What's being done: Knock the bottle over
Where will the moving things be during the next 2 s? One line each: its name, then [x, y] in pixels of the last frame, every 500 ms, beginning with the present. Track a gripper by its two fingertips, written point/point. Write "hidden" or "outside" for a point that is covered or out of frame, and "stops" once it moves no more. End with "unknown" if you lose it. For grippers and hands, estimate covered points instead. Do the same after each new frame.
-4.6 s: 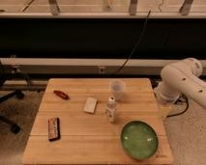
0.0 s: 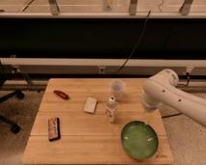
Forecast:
robot's right gripper: [146, 124]/[138, 102] [138, 119]/[134, 108] [132, 113]/[131, 112] [125, 111]/[125, 110] [117, 110]/[116, 109]

